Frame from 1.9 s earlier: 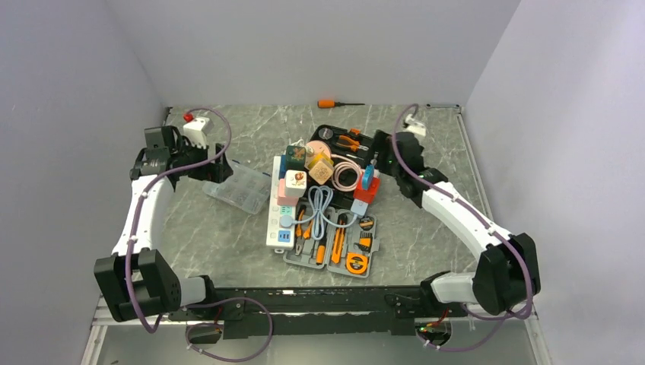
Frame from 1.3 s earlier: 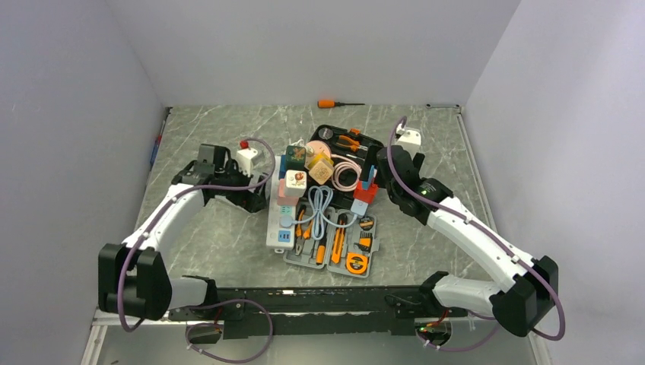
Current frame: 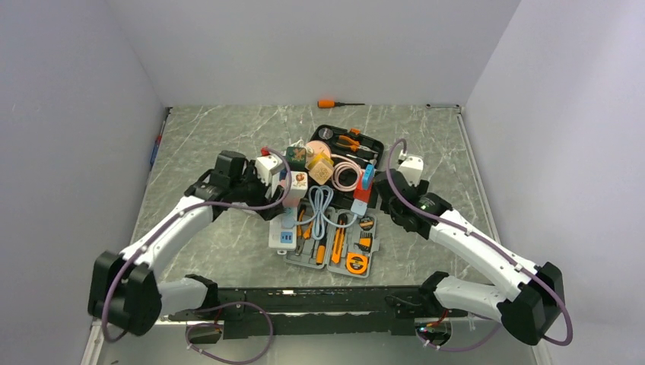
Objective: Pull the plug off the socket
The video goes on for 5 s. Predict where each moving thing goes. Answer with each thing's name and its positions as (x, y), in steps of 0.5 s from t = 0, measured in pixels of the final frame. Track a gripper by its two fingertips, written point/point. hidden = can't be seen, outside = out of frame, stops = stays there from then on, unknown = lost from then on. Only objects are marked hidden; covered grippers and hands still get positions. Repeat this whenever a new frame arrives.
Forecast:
white power strip with cube adapters: (286, 200) (286, 200) (286, 200) (287, 199) (287, 199) (287, 198) (292, 181) stops
light blue round plug: (288, 222) (288, 222) (288, 222) (289, 222) (289, 221) (288, 219) (293, 201) stops
light blue bundled cable: (319, 211) hidden (319, 211) (319, 212) (320, 212) (321, 212) (323, 203) (324, 198) (322, 199) stops
robot's left gripper: (267, 192)/(284, 210) (252, 197)/(268, 219) (240, 200)/(247, 232) (273, 224)/(269, 246) (283, 228)/(276, 245) (286, 230)/(281, 239) (288, 208)/(286, 213) (285, 203)/(283, 208) (283, 206)/(280, 211) stops
robot's right gripper: (377, 196)/(407, 202) (322, 218)/(352, 209) (309, 219)/(335, 208) (316, 212)/(342, 207) (313, 207)/(337, 204) (311, 206)/(329, 205) (316, 194)/(331, 193) (334, 183)/(365, 187) (350, 206)/(378, 213) (344, 198)/(370, 205) (351, 201)/(365, 205)

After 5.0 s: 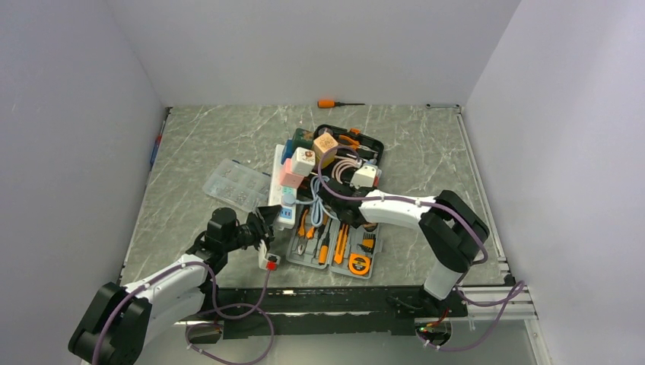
white power strip with cube adapters: (289, 179) (290, 157) (287, 135) (285, 136) (283, 136) (280, 137) (278, 137) (276, 138) (274, 138) stops
light blue round plug: (288, 200) (289, 173) (286, 149) (284, 150) (282, 150) (280, 151) (278, 152) (276, 152) (274, 153) stops
light blue bundled cable: (317, 201) (324, 187) (319, 169) (317, 169) (315, 168) (313, 168) (311, 167) (309, 166) (307, 166) stops
red cube adapter on blue socket: (363, 181) (357, 152) (344, 128) (343, 128) (341, 128) (339, 128) (338, 128) (336, 128) stops
orange and yellow cubes on round pink socket: (324, 152) (319, 140) (315, 124) (313, 123) (311, 123) (308, 122) (306, 122) (304, 121) (301, 120) stops
black tool case: (341, 165) (340, 166) (338, 168) (342, 168) (346, 167) (350, 166) (354, 166) (358, 165) (362, 164) (366, 164) (370, 163)
grey tool case with orange tools: (335, 241) (335, 241) (336, 241) (340, 241) (345, 242) (350, 242) (355, 242) (360, 242) (365, 243) (370, 243) (375, 243)
clear plastic organizer box: (238, 187) (238, 187) (238, 187) (235, 187) (233, 187) (231, 187) (229, 187) (227, 187) (225, 187) stops
robot's left gripper: (280, 207)/(278, 212) (282, 180)/(280, 187) (272, 146)/(272, 154) (244, 129)/(245, 138) (239, 136)/(239, 145) (226, 123)/(231, 151) (254, 170)/(260, 199) (269, 168)/(275, 194) (274, 163)/(280, 185) (251, 183)/(259, 204) (213, 198)/(227, 217)
robot's right gripper: (351, 200)/(365, 205) (352, 178)/(367, 181) (340, 143)/(356, 144) (315, 124)/(330, 125) (300, 122)/(313, 122) (303, 128)/(316, 129) (304, 126)/(331, 128) (332, 128)/(361, 132) (341, 140)/(370, 145) (309, 183)/(339, 181) (292, 214)/(320, 206)

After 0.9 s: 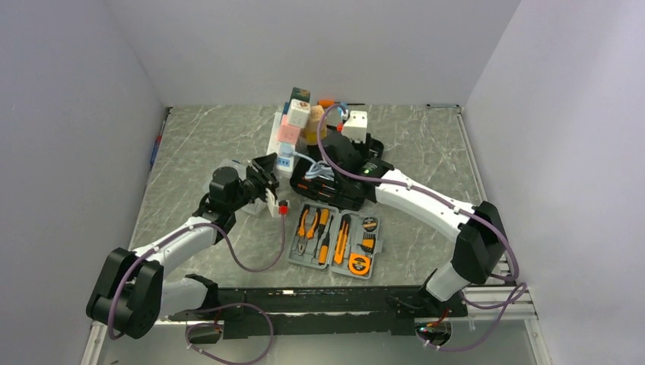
white power strip with cube adapters: (287, 135) (285, 136) (283, 136) (281, 137) (279, 137) (277, 138) (274, 138) (272, 139) (270, 139) stops
light blue round plug: (286, 149) (284, 150) (282, 150) (281, 151) (279, 152) (277, 152) (275, 153) (273, 153) (271, 154) stops
light blue bundled cable: (319, 169) (317, 169) (315, 168) (313, 168) (311, 167) (309, 167) (307, 166) (305, 165) (303, 165) stops
red cube adapter on blue socket: (345, 128) (343, 128) (341, 128) (340, 128) (338, 128) (336, 128) (335, 128) (333, 128) stops
orange and yellow cubes on round pink socket: (315, 124) (313, 123) (311, 123) (309, 122) (306, 122) (304, 121) (302, 121) (300, 120) (297, 119) stops
black tool case: (338, 168) (342, 168) (345, 167) (349, 166) (353, 166) (357, 165) (361, 164) (365, 164) (369, 163) (373, 162) (377, 162)
grey tool case with orange tools: (335, 241) (340, 241) (344, 242) (349, 242) (354, 242) (359, 242) (364, 243) (369, 243) (374, 243) (379, 244) (384, 244)
clear plastic organizer box: (238, 187) (236, 187) (234, 187) (232, 187) (230, 187) (228, 187) (226, 187) (224, 187) (222, 187) stops
robot's left gripper: (276, 154)/(275, 162) (248, 126)/(249, 135) (239, 136)/(239, 145) (228, 127)/(230, 153) (252, 163)/(258, 192) (265, 171)/(271, 197) (274, 161)/(280, 184) (256, 181)/(264, 201) (222, 196)/(234, 215) (187, 199)/(203, 216) (173, 194)/(196, 211)
robot's right gripper: (343, 150)/(358, 151) (322, 121)/(337, 122) (301, 124)/(314, 124) (303, 126)/(316, 126) (300, 132)/(327, 133) (328, 121)/(357, 126) (339, 139)/(368, 144) (318, 169)/(348, 169) (294, 213)/(323, 206) (283, 216)/(311, 207) (287, 224)/(312, 214)

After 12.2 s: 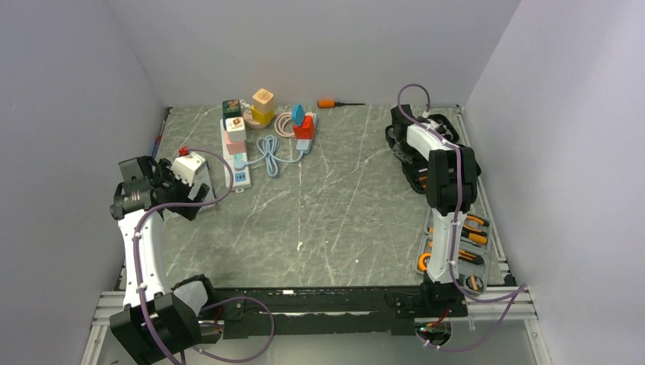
clear plastic organizer box: (188, 187) (188, 187) (187, 187) (182, 188) (176, 186) stops
robot's left gripper: (175, 188)/(201, 204) (180, 194)/(205, 210) (185, 186)/(211, 198) (190, 183)/(215, 195) (168, 190)/(195, 201) (179, 174)/(206, 187) (181, 185)/(208, 195) stops
robot's right gripper: (405, 163)/(406, 163) (366, 147)/(385, 156) (351, 150)/(373, 156) (374, 160)/(394, 169) (378, 163)/(396, 171) (300, 155)/(323, 154) (275, 170)/(297, 165) (276, 172)/(296, 169) (267, 160)/(288, 158) stops

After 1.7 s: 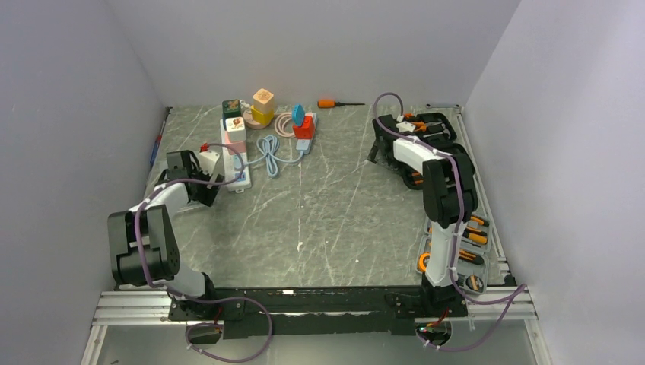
white power strip with cube adapters: (235, 147) (235, 147) (235, 147) (235, 147) (235, 147) (235, 147) (235, 147) (235, 147) (241, 151) (257, 170) (272, 195)
light blue round plug: (240, 163) (240, 163) (240, 163) (240, 163) (240, 163) (240, 163) (240, 163) (240, 163) (247, 167) (264, 187) (280, 212)
light blue bundled cable: (269, 155) (269, 155) (269, 155) (269, 155) (269, 155) (269, 155) (269, 155) (270, 156) (278, 163) (295, 187) (313, 209)
red cube adapter on blue socket: (304, 128) (304, 128) (304, 128) (304, 128) (304, 128) (304, 128) (304, 128) (304, 129) (308, 135) (323, 157) (340, 180)
pink coiled cable: (285, 124) (285, 124) (285, 124) (285, 124) (285, 124) (285, 124) (285, 124) (285, 124) (288, 129) (300, 148) (316, 170)
orange and yellow cubes on round pink socket: (260, 110) (260, 110) (260, 110) (260, 110) (260, 110) (260, 110) (260, 110) (260, 110) (264, 114) (277, 130) (292, 151)
robot's left gripper: (184, 185)/(209, 197) (170, 187)/(197, 198) (182, 178)/(209, 190) (180, 184)/(208, 193) (179, 184)/(207, 193) (178, 184)/(206, 193) (177, 184)/(206, 193) (176, 185)/(204, 193) (176, 189)/(205, 197) (176, 193)/(204, 203) (181, 199)/(208, 213)
robot's right gripper: (378, 163)/(397, 171) (365, 162)/(384, 168) (274, 150)/(297, 147) (274, 170)/(295, 166) (278, 169)/(298, 167) (264, 164)/(285, 161) (271, 163)/(282, 162) (267, 163)/(286, 161) (279, 167)/(282, 166) (298, 187)/(299, 187) (321, 222)/(328, 220)

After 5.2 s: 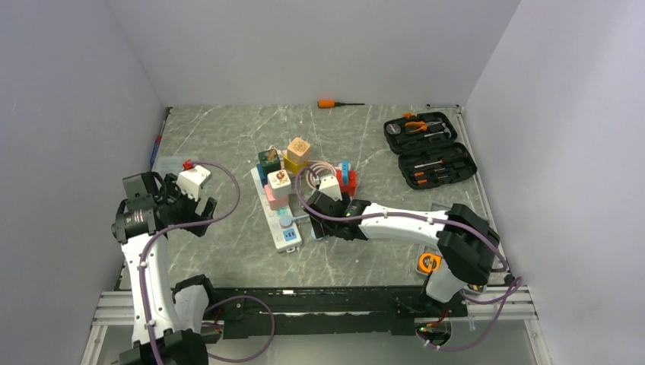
white power strip with cube adapters: (277, 203) (277, 203) (276, 203) (274, 202) (268, 202) (265, 196) (266, 190) stops
light blue round plug: (286, 221) (286, 221) hidden hidden hidden (269, 214) (271, 205) stops
light blue bundled cable: (319, 211) (320, 210) (320, 207) (317, 208) (305, 213) (299, 220) (300, 224) (298, 223) (296, 223) stops
robot's left gripper: (186, 203)/(212, 219) (194, 205)/(219, 223) (194, 203)/(219, 222) (197, 204)/(221, 223) (215, 205)/(233, 235) (234, 218)/(239, 248) (245, 221)/(249, 248) (254, 221)/(253, 248) (260, 215)/(256, 228) stops
robot's right gripper: (321, 226)/(343, 219) (303, 217)/(319, 204) (303, 229)/(313, 213) (301, 219)/(304, 214) (288, 223)/(290, 221) (287, 217)/(289, 215) (286, 215)/(288, 213) (285, 216)/(287, 214) (282, 214)/(283, 212) (278, 215)/(289, 206) (275, 211)/(286, 200)

